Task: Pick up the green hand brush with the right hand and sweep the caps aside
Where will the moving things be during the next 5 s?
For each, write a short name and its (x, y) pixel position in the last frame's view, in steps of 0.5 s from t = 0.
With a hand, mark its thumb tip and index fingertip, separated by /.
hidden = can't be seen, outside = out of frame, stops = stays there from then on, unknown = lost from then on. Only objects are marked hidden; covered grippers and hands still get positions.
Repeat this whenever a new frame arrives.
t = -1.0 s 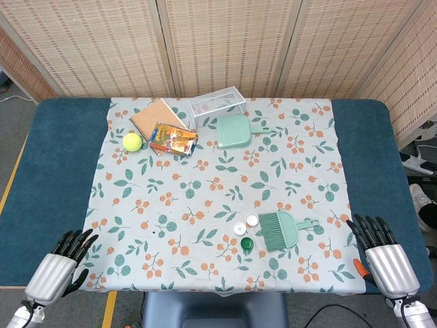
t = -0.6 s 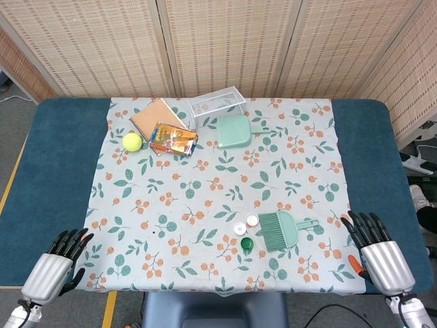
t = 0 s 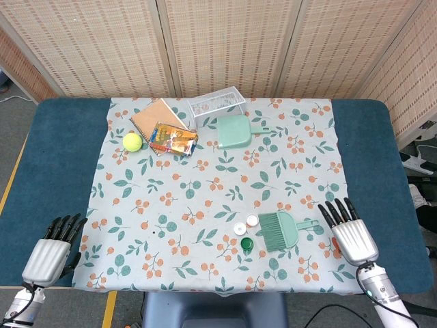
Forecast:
green hand brush: (283, 230) (283, 230) (283, 230) (283, 230) (285, 230) (287, 229) (287, 230) (272, 235) (244, 239) (239, 235) (256, 226)
left robot hand: (80, 253)/(87, 219) (75, 248)/(81, 213) (72, 245)/(78, 210) (71, 245)/(77, 210) (70, 245)/(74, 210) stops
right robot hand: (334, 238)/(319, 205) (322, 238)/(313, 217) (316, 233)/(305, 213) (311, 232)/(300, 214) (309, 232)/(299, 216) (311, 231)/(302, 215) (314, 231)/(301, 213) (296, 230)/(281, 217) (265, 229)/(257, 219) (260, 224)/(256, 214) (277, 215)/(273, 205)

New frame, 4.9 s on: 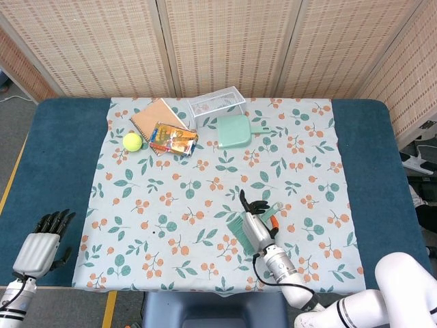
green hand brush: (252, 228) (274, 218) (293, 208) (318, 199) (331, 192) (296, 184) (295, 184) (304, 185) (331, 187) (331, 186) (289, 206)
white bottle cap: hidden hidden hidden hidden hidden hidden (322, 193) hidden hidden hidden (330, 191)
small white bottle cap: hidden hidden hidden (290, 187) (290, 187) hidden hidden hidden (315, 183) hidden (315, 183)
green bottle cap: hidden hidden hidden hidden hidden hidden (328, 203) (328, 203) hidden hidden (338, 202)
left robot hand: (70, 248)/(75, 213) (70, 248)/(75, 213) (71, 249)/(76, 214) (72, 249)/(76, 216) (74, 250)/(79, 217) (74, 250)/(80, 216) (73, 250)/(78, 216) (73, 251)/(78, 216) (77, 251)/(82, 218) stops
right robot hand: (272, 217)/(268, 207) (295, 207)/(291, 197) (315, 197)/(312, 187) (341, 190)/(339, 180) (356, 185)/(354, 175) (326, 179)/(326, 169) (320, 179)/(321, 168) (327, 181)/(328, 170) (354, 184)/(356, 174) (358, 186)/(355, 174) (312, 205)/(300, 193)

